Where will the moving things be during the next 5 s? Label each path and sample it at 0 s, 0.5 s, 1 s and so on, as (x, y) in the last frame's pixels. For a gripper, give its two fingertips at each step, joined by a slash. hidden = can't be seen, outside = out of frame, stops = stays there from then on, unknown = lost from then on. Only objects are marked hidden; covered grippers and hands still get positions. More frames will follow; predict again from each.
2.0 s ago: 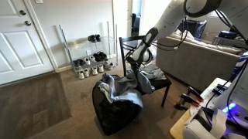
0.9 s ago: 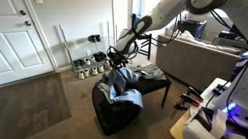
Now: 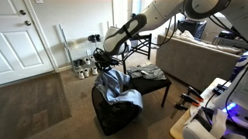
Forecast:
light blue shirt: (117, 89) (121, 92) stops
gripper: (101, 75)/(101, 75) (107, 71)/(102, 68) (127, 74)/(119, 71) (140, 80)/(133, 77) (148, 87)/(141, 84) (146, 88)/(140, 85) (144, 89)/(138, 86) (138, 95)/(134, 91) (139, 97)/(137, 92) (137, 96)/(134, 89) (141, 99)/(139, 92)

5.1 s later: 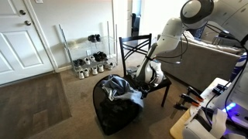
light blue shirt: (123, 92) (123, 92) (123, 92) (122, 92) (122, 92) (122, 94) (123, 95) (125, 95) (127, 95) (131, 95) (134, 97)
gripper: (141, 99)/(139, 92) (144, 97)/(142, 90) (142, 95)/(141, 89) (138, 99)/(137, 93) (140, 102)/(139, 96) (140, 102)/(140, 99) (142, 101)/(142, 100) (145, 98)/(145, 98) (145, 95)/(145, 94) (149, 91)/(149, 91) (151, 91)/(151, 91)

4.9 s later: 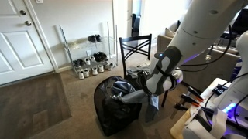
light blue shirt: (134, 97) (131, 96) (129, 93) (129, 93) (130, 93) (128, 90) (126, 86) (122, 83) (118, 82) (114, 82) (112, 83)
gripper: (152, 92)/(151, 91) (142, 84)/(142, 84) (139, 75)/(139, 75) (138, 76)/(137, 76) (136, 78)/(135, 78) (136, 78)/(135, 78) (132, 69)/(132, 68) (119, 58)/(118, 58) (111, 56)/(111, 56) (99, 61)/(98, 61) (93, 65)/(93, 64)

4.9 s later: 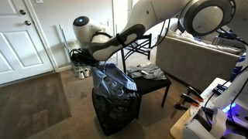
light blue shirt: (112, 83) (111, 81) (110, 81) (109, 81) (108, 81) (108, 81) (106, 84) (104, 86) (106, 89) (110, 93) (110, 93)
gripper: (94, 65)/(93, 64) (92, 62)/(92, 62) (89, 64)/(88, 64) (89, 64)/(89, 64) (89, 63)/(89, 63) (90, 64)/(89, 64) (83, 63)/(82, 63) (80, 62)/(80, 62) (90, 65)/(89, 65) (95, 76)/(95, 76) (99, 77)/(99, 77)

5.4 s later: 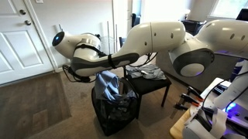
gripper: (101, 72)/(101, 72) (105, 70)/(104, 69) (107, 70)/(102, 68) (105, 70)/(96, 65) (99, 71)/(90, 65) (97, 71)/(88, 65) (97, 71)/(88, 65) (98, 71)/(89, 65) (102, 72)/(97, 64) (100, 77)/(96, 69) (103, 86)/(101, 78)

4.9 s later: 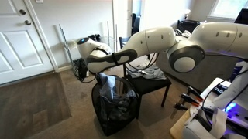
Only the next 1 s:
gripper: (102, 85)/(100, 77) (109, 81)/(109, 74) (110, 83)/(109, 76)

